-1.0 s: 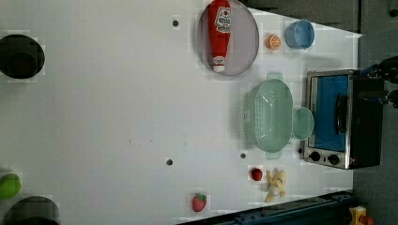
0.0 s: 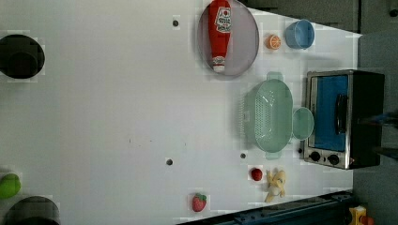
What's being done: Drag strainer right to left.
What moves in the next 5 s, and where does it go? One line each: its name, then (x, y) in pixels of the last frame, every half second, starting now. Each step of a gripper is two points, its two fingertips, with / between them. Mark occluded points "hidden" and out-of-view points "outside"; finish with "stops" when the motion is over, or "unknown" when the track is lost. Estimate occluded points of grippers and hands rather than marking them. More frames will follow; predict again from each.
green oval strainer: (269, 116) (269, 116) (269, 116) (268, 116) (259, 118) (243, 117) (227, 123) (214, 121) (197, 117) (178, 115) (153, 116)
black robot gripper: (361, 121)/(373, 149) (287, 118)/(299, 144) (265, 111)/(272, 136) (257, 109)/(260, 134) (246, 111)/(248, 136) (228, 108)/(229, 136) (211, 113)/(213, 143) (194, 110)/(195, 139) (177, 104)/(179, 134) (158, 100)/(160, 131) (132, 104)/(134, 135)

